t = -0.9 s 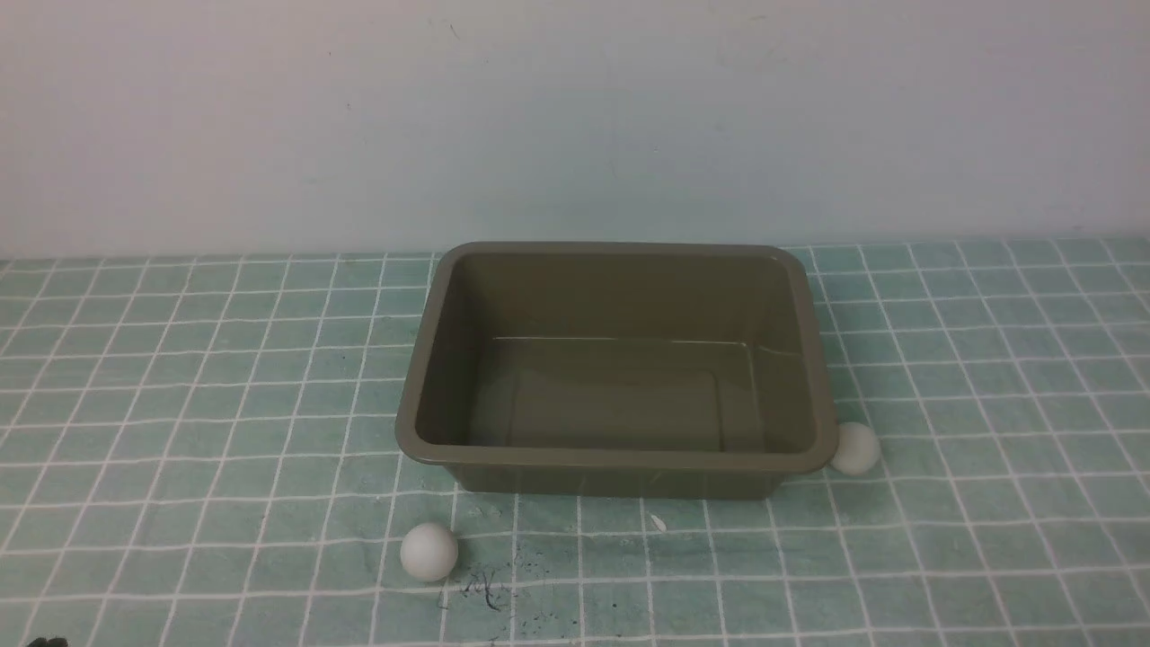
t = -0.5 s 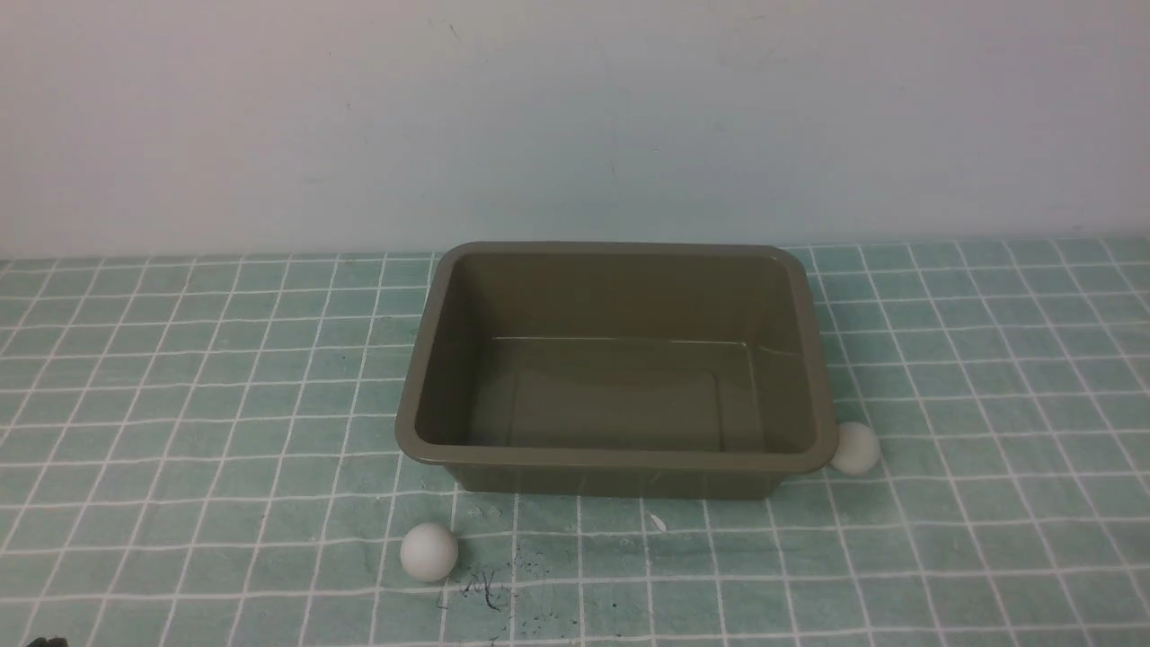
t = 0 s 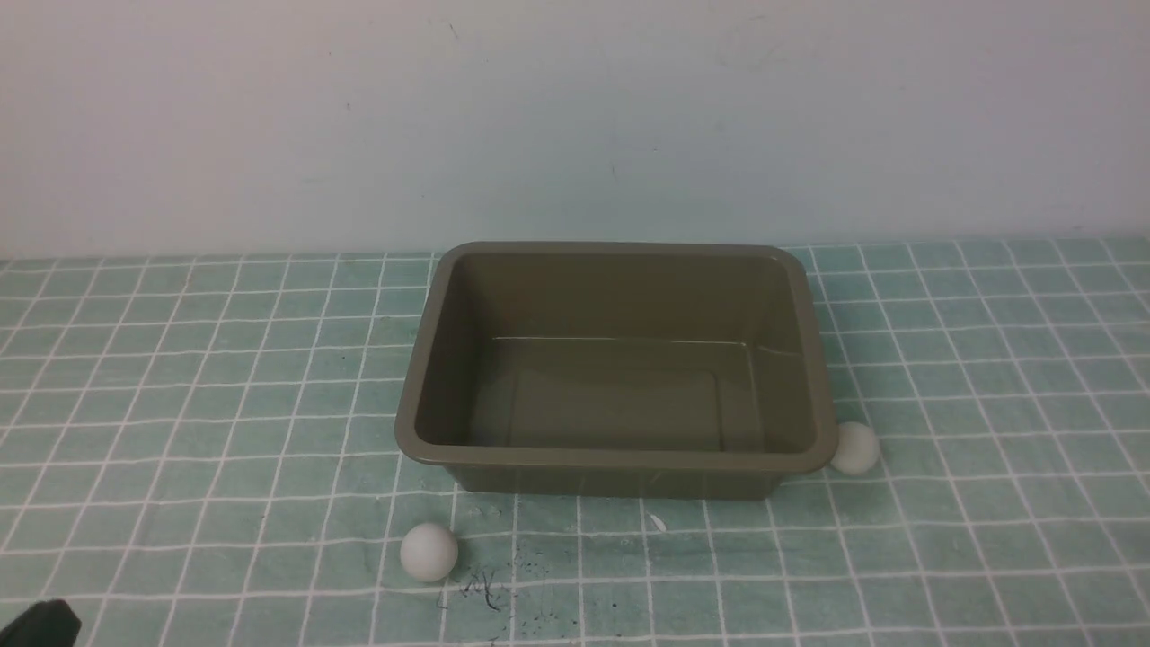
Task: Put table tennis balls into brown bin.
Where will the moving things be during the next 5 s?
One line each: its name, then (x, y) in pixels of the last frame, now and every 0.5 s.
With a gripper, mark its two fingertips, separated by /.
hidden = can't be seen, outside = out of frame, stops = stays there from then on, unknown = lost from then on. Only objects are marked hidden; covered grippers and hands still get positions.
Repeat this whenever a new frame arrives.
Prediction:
white table tennis ball: (428, 552) (428, 552) (428, 552) (428, 552) hidden hidden (528, 406) (562, 390) (606, 366) (641, 347) (672, 346)
white table tennis ball: (854, 448) (854, 448) (854, 448) (854, 448) (854, 448) (854, 448) (854, 448) (915, 340) (715, 392) (655, 398) (649, 401)
robot's left gripper: (49, 631)/(49, 631) outside (225, 537)/(225, 537) (401, 527)/(410, 530) (401, 541)/(446, 556) (408, 441)/(449, 455) (506, 361)/(557, 374) (373, 226)/(373, 226) (305, 453)/(305, 453) (282, 432)/(282, 432) (268, 396)/(268, 396)
robot's right gripper: outside outside outside outside outside (1015, 419)/(1052, 424) (838, 432)/(908, 436) (869, 341)/(917, 347) (737, 240)/(810, 227) outside outside

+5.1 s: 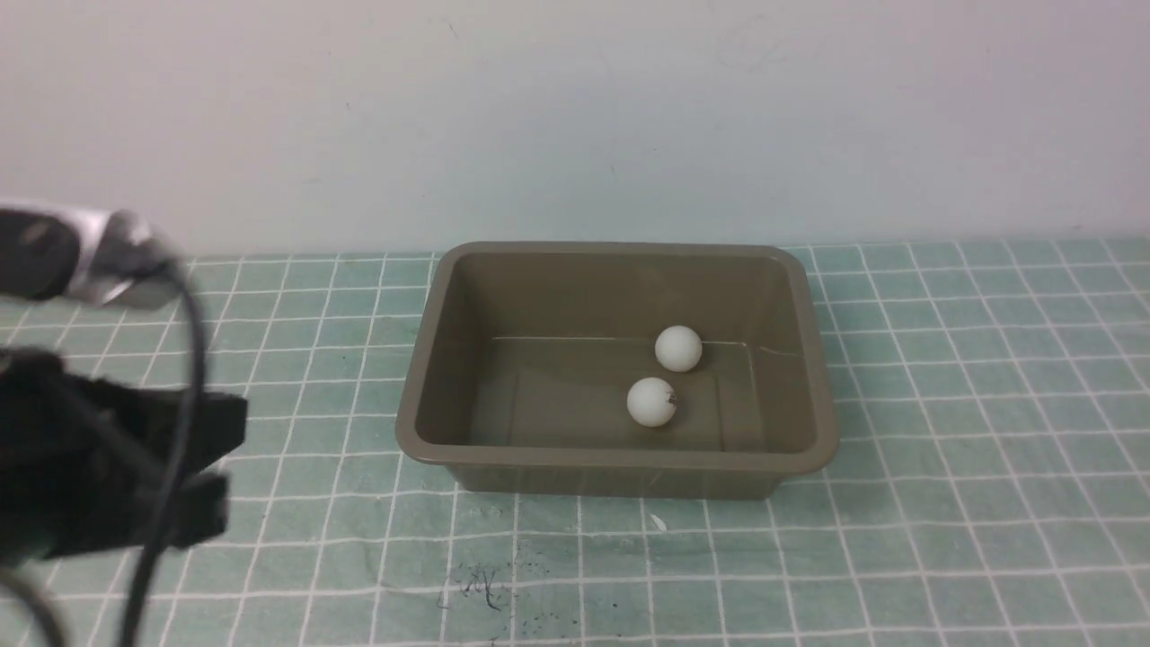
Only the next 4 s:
white table tennis ball: (677, 349) (683, 344) (671, 345) (654, 348) (653, 349) (664, 349) stops
robot's left gripper: (232, 413)/(232, 413) (96, 467)/(96, 467) (31, 509)/(31, 509) outside stops

